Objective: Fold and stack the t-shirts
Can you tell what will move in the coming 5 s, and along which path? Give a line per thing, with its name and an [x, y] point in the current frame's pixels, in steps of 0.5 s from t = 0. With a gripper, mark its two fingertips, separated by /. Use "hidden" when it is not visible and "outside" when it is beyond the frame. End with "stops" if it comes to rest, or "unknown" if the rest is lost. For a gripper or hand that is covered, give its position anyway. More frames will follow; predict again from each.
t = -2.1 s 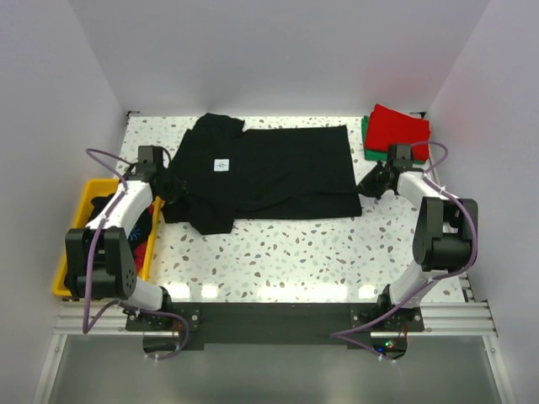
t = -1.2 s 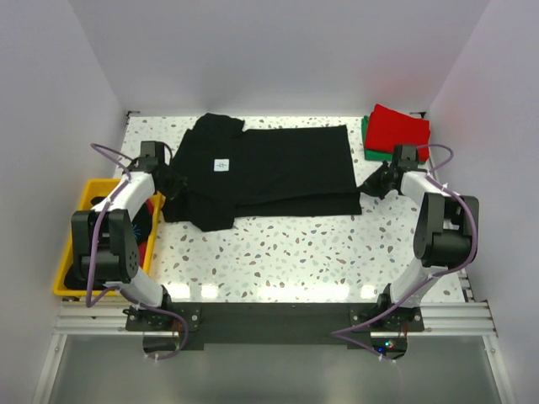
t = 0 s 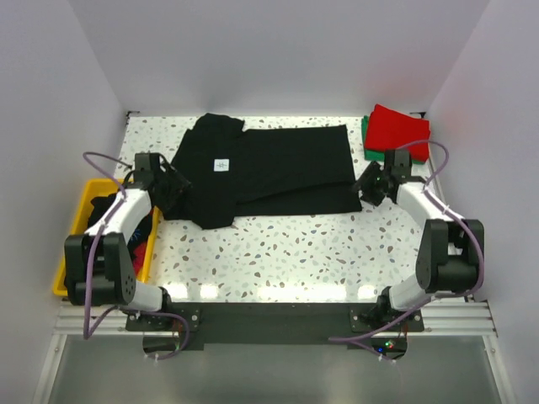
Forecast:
black t-shirt: [261, 172] [261, 172] [261, 172] [267, 173] [267, 173] [269, 178] [272, 186] [275, 193] stops
robot's left gripper: [175, 200]/[189, 186] [171, 222]/[181, 209] [171, 224]/[180, 213] [170, 223]/[177, 215] [177, 217]/[178, 216] [172, 208]/[172, 208] [168, 214]/[168, 214] [167, 236]/[177, 226] [177, 225]/[192, 214] [190, 230]/[205, 222] [194, 234]/[205, 229]
robot's right gripper: [351, 190]/[361, 198] [347, 210]/[356, 217] [350, 207]/[353, 210] [363, 206]/[363, 206] [363, 207]/[363, 207] [364, 211]/[364, 211] [370, 223]/[370, 223] [373, 231]/[379, 235] [348, 222]/[360, 227] [287, 239]/[299, 239] [244, 251]/[255, 249]

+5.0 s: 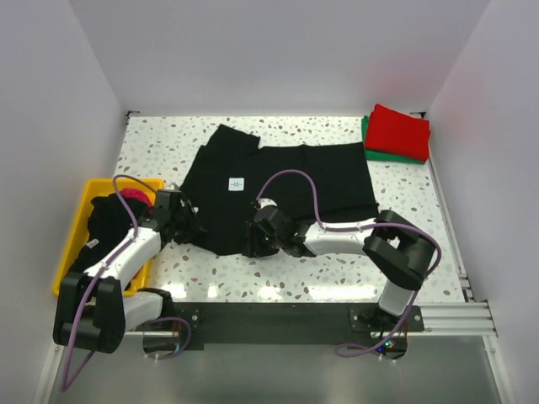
robot's left gripper: [195, 234]/[205, 229] [200, 233]/[203, 231] [207, 216]/[207, 216] [211, 209]/[212, 209] [211, 209]/[212, 209] [212, 209]/[212, 209] [212, 206]/[213, 206] [214, 201]/[214, 201] [215, 200]/[215, 200] [215, 198]/[215, 198] [216, 195]/[216, 195]
robot's right gripper: [243, 252]/[254, 250] [242, 246]/[242, 246] [238, 223]/[238, 223] [240, 232]/[252, 231] [240, 243]/[252, 242] [241, 239]/[243, 239] [240, 233]/[246, 232] [231, 242]/[243, 231] [229, 246]/[238, 233] [236, 228]/[236, 227] [239, 204]/[239, 204]

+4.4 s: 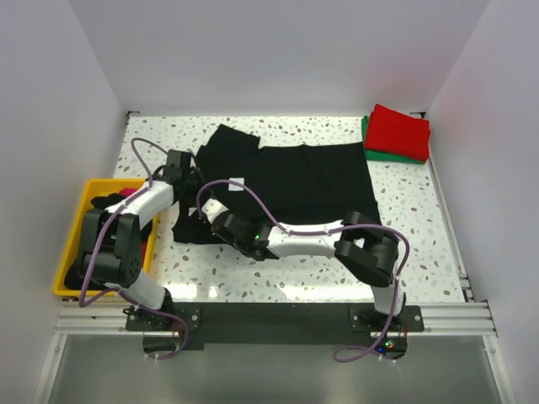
robot's left gripper: [215, 198]/[215, 198] [216, 195]/[216, 195] [204, 196]/[218, 186] [199, 206]/[212, 198] [195, 225]/[196, 224] [190, 232]/[191, 231] stops
robot's right gripper: [235, 230]/[236, 229] [239, 207]/[239, 207] [238, 193]/[238, 193] [246, 176]/[246, 176] [250, 188]/[258, 184] [237, 189]/[247, 185] [222, 197]/[235, 195] [223, 196]/[229, 197] [224, 188]/[224, 188] [230, 179]/[230, 179] [218, 169]/[227, 174]

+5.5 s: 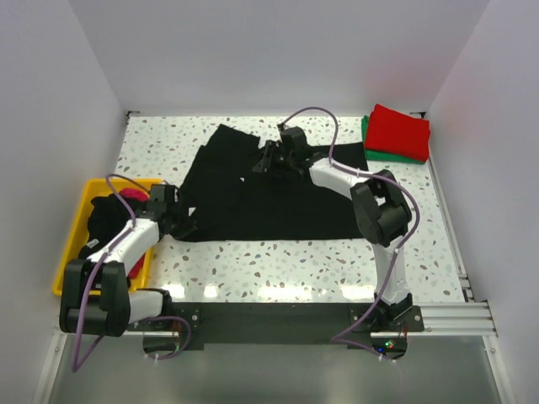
black t-shirt: [275, 190] [275, 190] [275, 190] [275, 190] [275, 190] [275, 190] [275, 190] [275, 190] [276, 191] [277, 199] [280, 209]
robot's left gripper: [194, 227]/[195, 227] [208, 175]/[214, 170] [221, 179]/[228, 175] [228, 177]/[233, 174] [231, 176]/[231, 176] [226, 170]/[226, 170] [219, 178]/[219, 178] [215, 191]/[219, 187] [205, 218]/[207, 216] [189, 234]/[191, 232] [183, 236]/[187, 232]
robot's right gripper: [253, 170]/[262, 172] [252, 184]/[260, 184] [248, 184]/[255, 184] [245, 185]/[252, 186] [248, 188]/[248, 188] [261, 186]/[261, 186] [263, 187]/[268, 187] [311, 186]/[333, 190] [336, 208]/[356, 217] [339, 216]/[357, 230] [343, 237]/[362, 251]

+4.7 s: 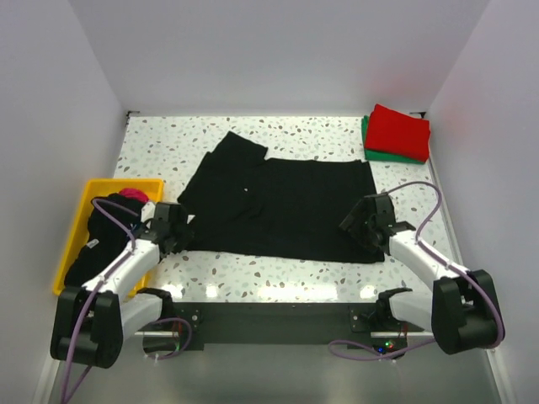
robot's left gripper: [187, 240]/[189, 238] [183, 176]/[193, 166] [213, 127]/[229, 125] [230, 134]/[244, 135] [241, 138]/[241, 138] [228, 129]/[228, 129] [227, 120]/[227, 120] [229, 120]/[229, 120] [229, 120]/[229, 120] [225, 117]/[225, 117] [220, 121]/[220, 121]
robot's right gripper: [341, 227]/[358, 242] [335, 201]/[356, 214] [320, 168]/[341, 176] [316, 164]/[336, 172] [315, 164]/[335, 171] [323, 163]/[344, 169] [368, 163]/[380, 170] [366, 163]/[373, 166] [369, 163]/[369, 163] [377, 158]/[377, 158] [376, 160]/[378, 161]

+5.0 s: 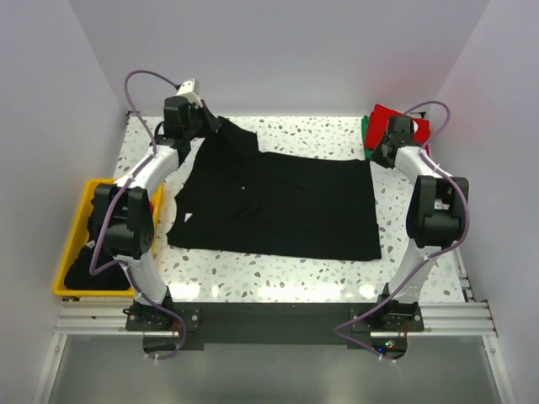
robot's right gripper: [375, 160]/[377, 162] [365, 158]/[371, 161] [365, 158]/[369, 160] [367, 160]/[367, 160] [368, 157]/[368, 157] [364, 153]/[366, 154] [365, 152]/[374, 157] [361, 155]/[371, 159] [361, 158]/[366, 160] [364, 163]/[364, 163] [370, 158]/[370, 158]

